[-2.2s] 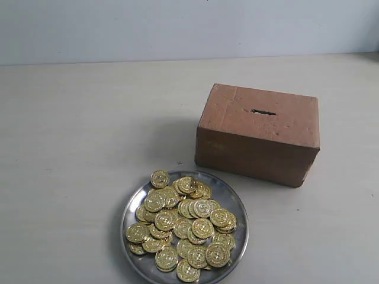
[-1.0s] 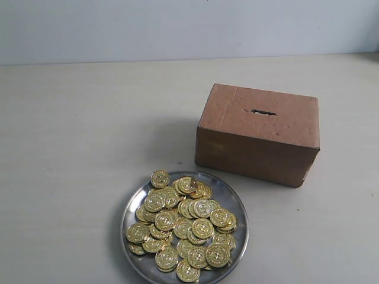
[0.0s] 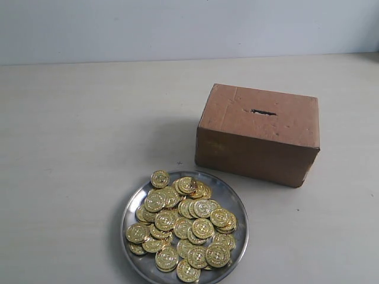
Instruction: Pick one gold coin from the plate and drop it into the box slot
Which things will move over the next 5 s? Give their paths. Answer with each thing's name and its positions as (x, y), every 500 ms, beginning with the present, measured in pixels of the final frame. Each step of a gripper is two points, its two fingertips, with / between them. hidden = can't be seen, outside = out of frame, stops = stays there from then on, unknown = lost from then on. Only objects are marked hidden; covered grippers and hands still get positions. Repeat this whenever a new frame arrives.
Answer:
robot's right gripper: outside outside outside (232, 100)/(232, 100) (201, 158)/(203, 155) (196, 229)/(199, 205) (203, 237)/(202, 213) (197, 236)/(200, 213) (196, 235)/(199, 212) (204, 242)/(207, 217) (201, 243)/(204, 213)

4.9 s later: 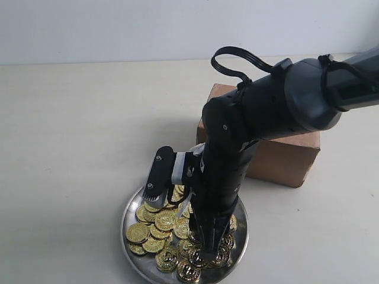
robot's right gripper: (200, 241)/(204, 211) (197, 248)/(201, 218) (197, 249)/(201, 219) (194, 243)/(199, 212) (193, 240)/(198, 210) (200, 244)/(203, 213) (200, 242)/(202, 215) (200, 239)/(202, 217) (200, 245)/(203, 214) (200, 244)/(203, 218) (198, 242)/(201, 216)

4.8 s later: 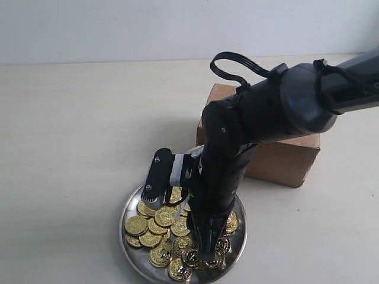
robot's left gripper: outside outside outside outside outside outside (21, 147)/(49, 126) (99, 181)/(118, 169) (134, 174)/(146, 151) (152, 174)/(163, 159) (160, 176)/(172, 160)
robot's right gripper: (198, 242)/(201, 216) (198, 241)/(201, 217) (184, 231)/(190, 207) (184, 222)/(190, 197) (179, 212)/(185, 185) (180, 215)/(186, 187) (180, 214)/(185, 187) (176, 206)/(181, 179) (170, 195)/(176, 168) (168, 191)/(174, 164) (168, 190)/(174, 164)

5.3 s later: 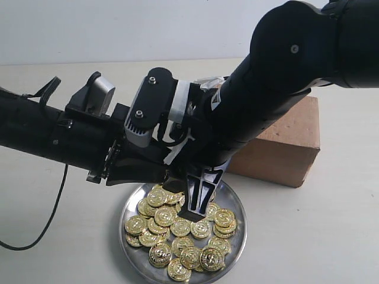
gold coin: (169, 176) (169, 176) (169, 176) (169, 176) hidden hidden hidden (176, 151) (178, 102) (216, 52) (260, 48)
robot's left gripper: (168, 178)/(181, 164) (167, 177)/(181, 163) (169, 179)/(183, 165) (173, 181)/(188, 168) (175, 177)/(188, 165) (177, 175)/(186, 167) (181, 172)/(181, 171) (180, 170)/(180, 169) (179, 111)/(179, 111) (197, 27)/(198, 28) (268, 40)/(268, 41)
robot's right gripper: (168, 190)/(174, 164) (168, 190)/(174, 164) (167, 190)/(174, 163) (167, 189)/(174, 163) (166, 187)/(173, 161) (165, 186)/(172, 160) (165, 186)/(172, 158) (204, 177)/(222, 120) (312, 172)/(349, 101) outside outside

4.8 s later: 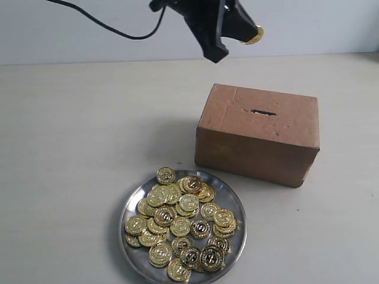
gold coin: (252, 35) (261, 69) (261, 93) (266, 98) (266, 105) (265, 109) hidden hidden hidden hidden hidden
robot's left gripper: (255, 34)/(255, 35) (262, 74)/(262, 75) (261, 89)/(261, 90) (269, 98)/(269, 99) (267, 102)/(267, 103) (267, 107)/(267, 108) (267, 108)/(266, 112) (273, 89)/(273, 95) (294, 89)/(294, 89) (249, 129)/(249, 130) (177, 102)/(177, 103)

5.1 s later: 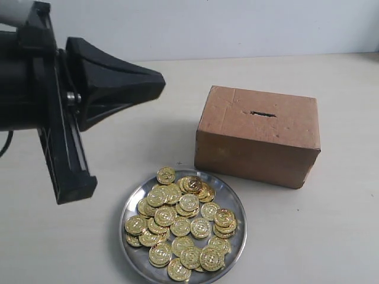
robot's left gripper: (162, 80)/(163, 80) (134, 50)/(135, 51) outside outside outside outside outside outside outside outside outside

